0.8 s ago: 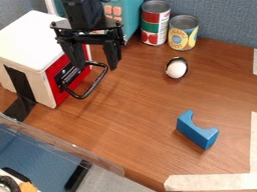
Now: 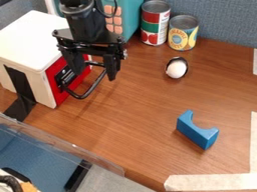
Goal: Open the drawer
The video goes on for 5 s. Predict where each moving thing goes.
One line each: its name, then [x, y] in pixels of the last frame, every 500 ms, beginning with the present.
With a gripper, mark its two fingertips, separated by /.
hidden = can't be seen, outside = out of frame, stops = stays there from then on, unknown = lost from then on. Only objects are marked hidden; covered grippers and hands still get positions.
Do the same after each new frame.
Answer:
wooden drawer with red front and black handle: [47, 65] [47, 65] [47, 65] [47, 65] [47, 65] [47, 65] [47, 65] [47, 65] [51, 67] [59, 70] [70, 73]
black robot gripper: [79, 75]/[112, 80] [86, 80]/[115, 91] [90, 80]/[118, 95] [93, 84]/[119, 101] [92, 85]/[117, 103] [92, 86]/[114, 101] [91, 86]/[112, 99] [90, 86]/[109, 98] [97, 92]/[109, 99] [106, 98]/[113, 102] [121, 101]/[128, 104]

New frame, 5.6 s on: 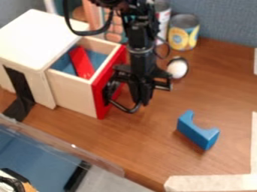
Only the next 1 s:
wooden drawer with red front and black handle: [82, 75] [86, 77] [90, 79]
black robot gripper: [137, 103]/[145, 105] [143, 104]/[151, 106] [147, 106]/[155, 108]

